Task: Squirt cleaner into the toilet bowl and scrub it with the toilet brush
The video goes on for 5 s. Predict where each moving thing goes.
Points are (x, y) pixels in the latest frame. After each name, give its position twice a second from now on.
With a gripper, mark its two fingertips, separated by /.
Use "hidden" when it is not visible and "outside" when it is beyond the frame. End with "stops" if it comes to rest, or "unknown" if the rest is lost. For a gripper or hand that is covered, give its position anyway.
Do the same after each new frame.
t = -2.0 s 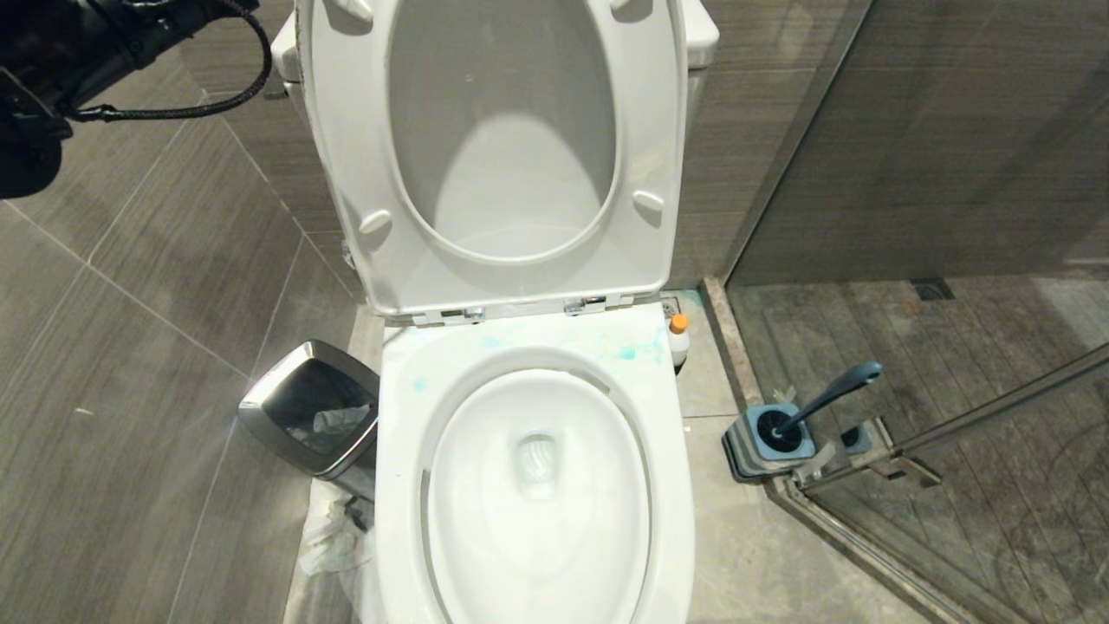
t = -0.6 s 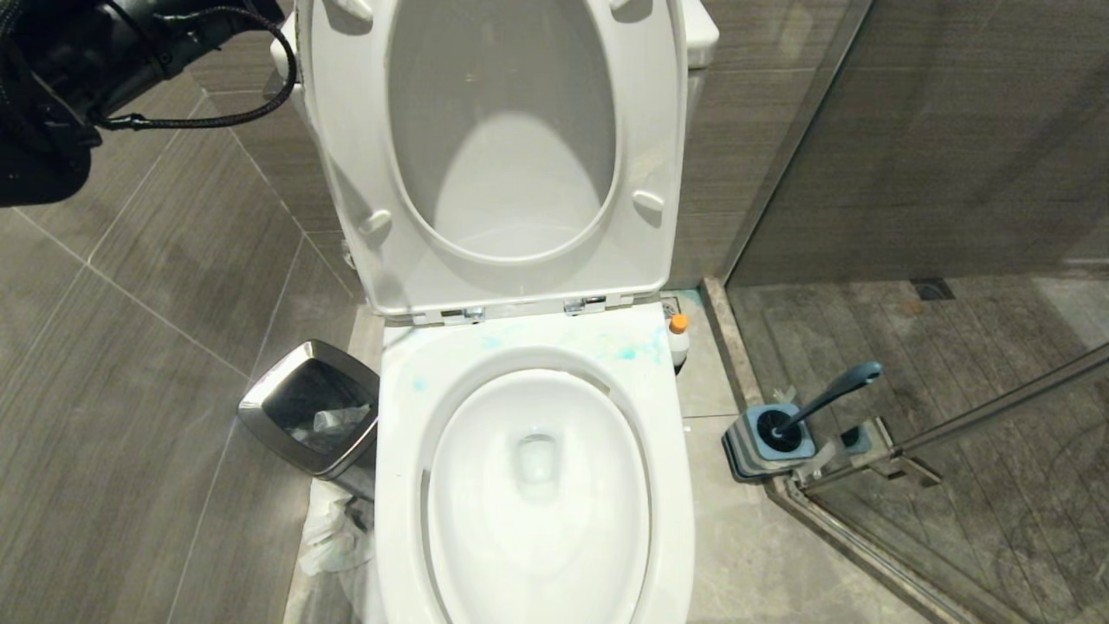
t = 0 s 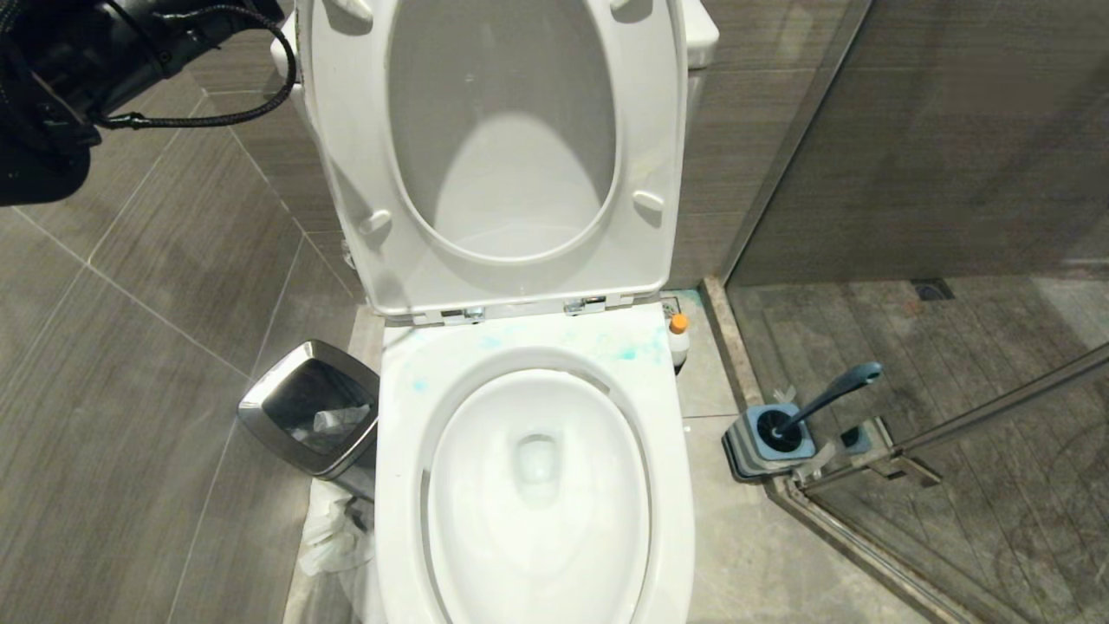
white toilet lid: (499, 125) (499, 125) (499, 125) (499, 125) (499, 125) (499, 125) (499, 126) (498, 131) (497, 151) (497, 176) (498, 197)
white toilet seat ring: (499, 132) (499, 132) (499, 132) (499, 132) (499, 132) (499, 132) (499, 133) (499, 138) (501, 182) (506, 270) (511, 335)
robot's left gripper: outside outside outside outside outside outside outside (355, 57)/(356, 56) (331, 163)/(332, 162) (253, 164)/(254, 162) (167, 211)/(169, 211)

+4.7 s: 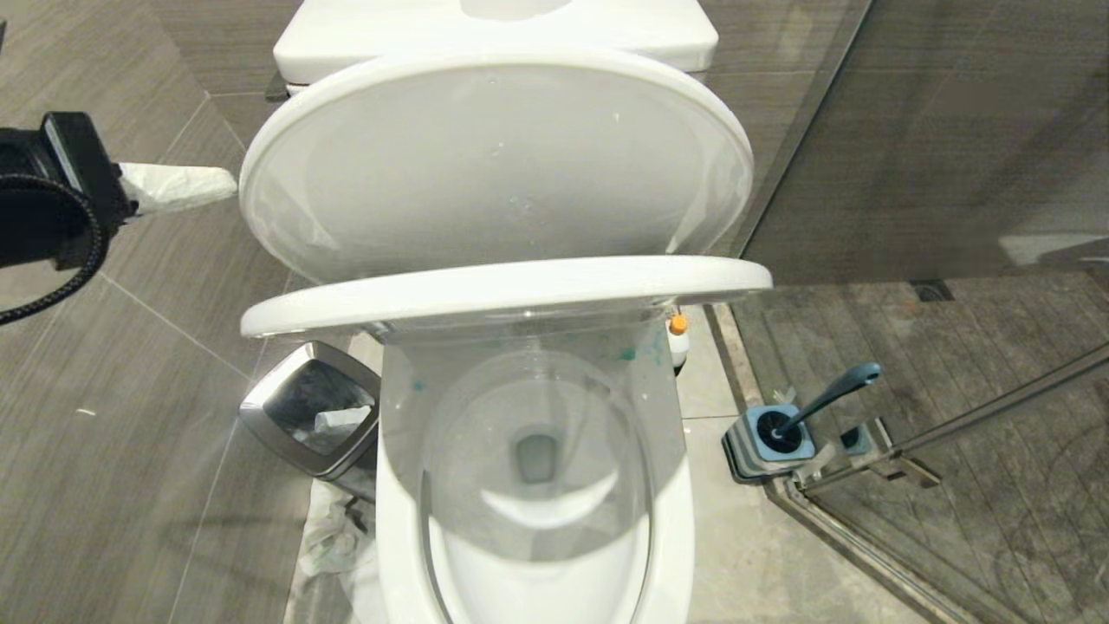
white toilet lid: (497, 182) (498, 205) (506, 235) (515, 264) (518, 281) (522, 300) (526, 318) (527, 329) (528, 338) (529, 346) (529, 353)
white toilet seat ring: (508, 300) (512, 353) (520, 386) (526, 398) (527, 418) (531, 427) (534, 431) (535, 440) (535, 449) (536, 457) (537, 464)
robot's left gripper: (230, 186)/(232, 185) (144, 205)/(147, 205) (123, 231)/(126, 231) (77, 283)/(80, 283) (82, 293)/(84, 293) (101, 307)/(104, 307) (123, 309)/(126, 310) (156, 283)/(158, 283) (171, 198)/(173, 198) (170, 156)/(173, 156) (178, 147)/(181, 146)

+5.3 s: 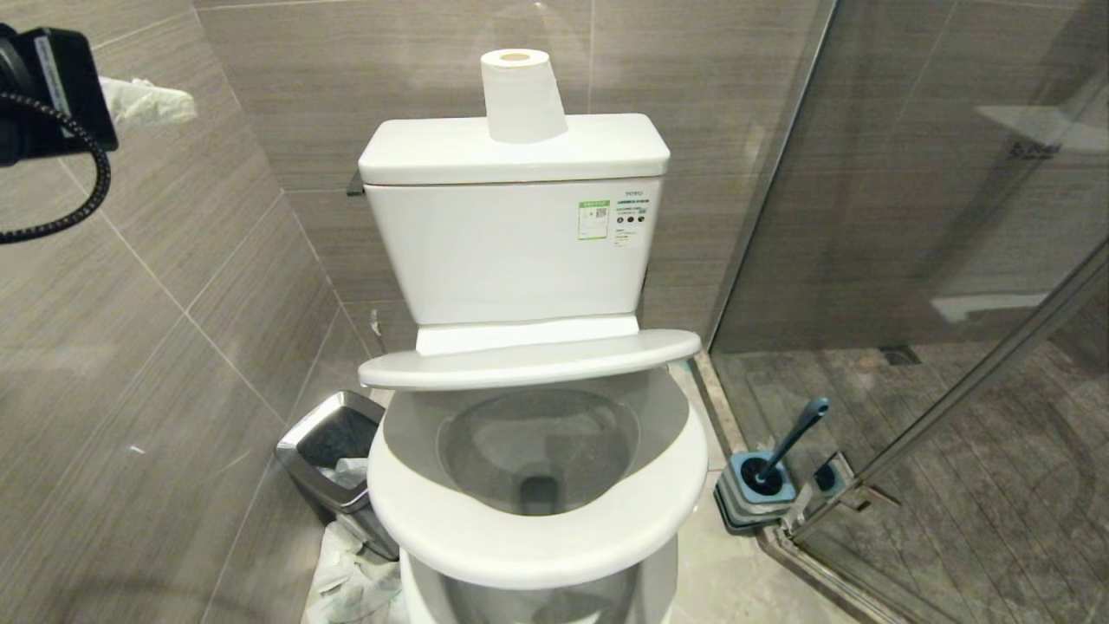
white toilet lid: (530, 359) (530, 368) (533, 379) (539, 415) (542, 456) (543, 471) (543, 482) (544, 493) (544, 497) stops
white toilet seat ring: (537, 468) (537, 472) (539, 477) (539, 480) (540, 485) (541, 490) (542, 495) (542, 501) (542, 504) stops
robot's left gripper: (192, 111)/(194, 111) (311, 182)/(313, 182) (397, 320)/(399, 320) (429, 403)/(430, 404) (436, 449)/(437, 449) (448, 496)/(450, 497) (445, 519)/(446, 520) (437, 547)/(439, 549) (461, 551)/(463, 552) (479, 558)/(481, 559) (477, 580)/(479, 580)

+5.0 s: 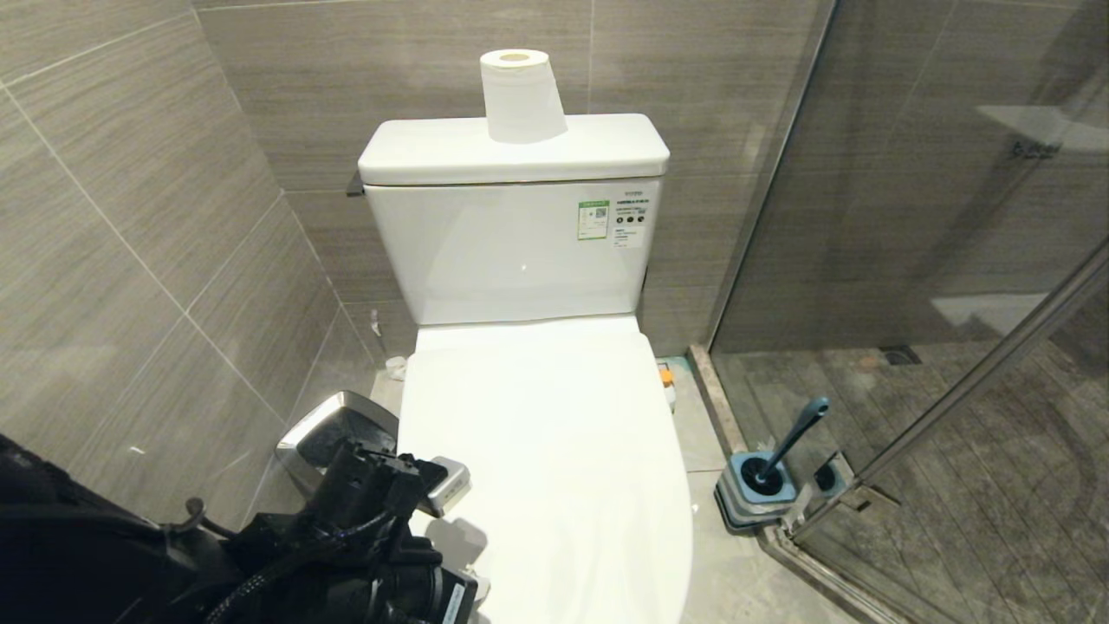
robot's left gripper: (477, 580)/(479, 580) (482, 583)/(484, 583) (484, 583)/(486, 583) (474, 549)/(476, 550) (399, 406)/(401, 406) (236, 271)/(239, 271) (137, 231)/(140, 231) outside outside outside outside

